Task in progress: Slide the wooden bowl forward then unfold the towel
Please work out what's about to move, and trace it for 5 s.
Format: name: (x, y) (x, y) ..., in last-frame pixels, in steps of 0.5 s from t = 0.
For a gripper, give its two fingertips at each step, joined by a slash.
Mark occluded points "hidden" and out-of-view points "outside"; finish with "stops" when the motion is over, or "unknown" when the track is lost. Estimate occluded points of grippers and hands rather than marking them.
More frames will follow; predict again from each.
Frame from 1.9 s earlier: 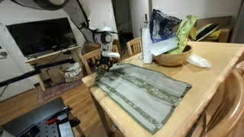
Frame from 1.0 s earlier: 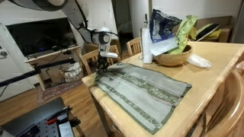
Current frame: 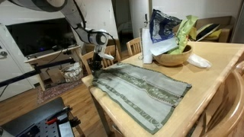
gripper: (94, 75)/(93, 75) (92, 76)/(92, 76) (90, 76)/(90, 76) (90, 76)/(89, 76) (92, 76)/(86, 75) (94, 74)/(87, 73) (103, 71)/(95, 71) (112, 65)/(104, 67) (108, 67)/(103, 68) (104, 68)/(103, 68) (103, 68)/(103, 68)

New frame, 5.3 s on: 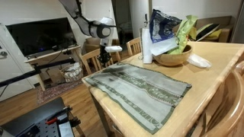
gripper: (104, 67)/(103, 67) (103, 68)/(102, 68) (105, 70)/(104, 71) (107, 70)/(107, 70) (106, 72)/(106, 72) (105, 73)/(105, 73) (103, 72)/(103, 73) (102, 72)/(101, 72) (100, 72)/(100, 72) (108, 66)/(108, 66) (113, 65)/(113, 65)

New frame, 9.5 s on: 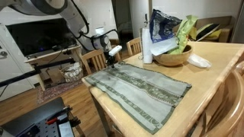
gripper: (114, 67)/(113, 68) (112, 66)/(112, 67) (116, 64)/(116, 64) (120, 61)/(120, 62) (120, 58)/(120, 59) (118, 60)/(118, 60) (118, 62)/(117, 62) (118, 63)/(118, 63) (126, 64)/(126, 65) (132, 68)/(131, 69) (135, 72)/(135, 72)

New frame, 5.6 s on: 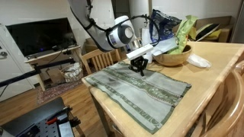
gripper: (143, 75)/(143, 75) (151, 78)/(151, 79) (152, 80)/(152, 80) (157, 81)/(157, 81) (162, 87)/(162, 87) (164, 88)/(164, 88) (169, 87)/(169, 87) (172, 87)/(171, 87) (172, 87)/(171, 87) (174, 85)/(173, 85) (167, 86)/(166, 86)

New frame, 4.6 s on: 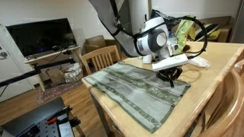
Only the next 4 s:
gripper: (173, 86)/(172, 86) (165, 86)/(164, 86) (161, 86)/(161, 86) (164, 85)/(164, 86) (167, 85)/(167, 85) (167, 85)/(167, 85) (166, 86)/(165, 87) (162, 81)/(161, 81) (163, 72)/(162, 72)

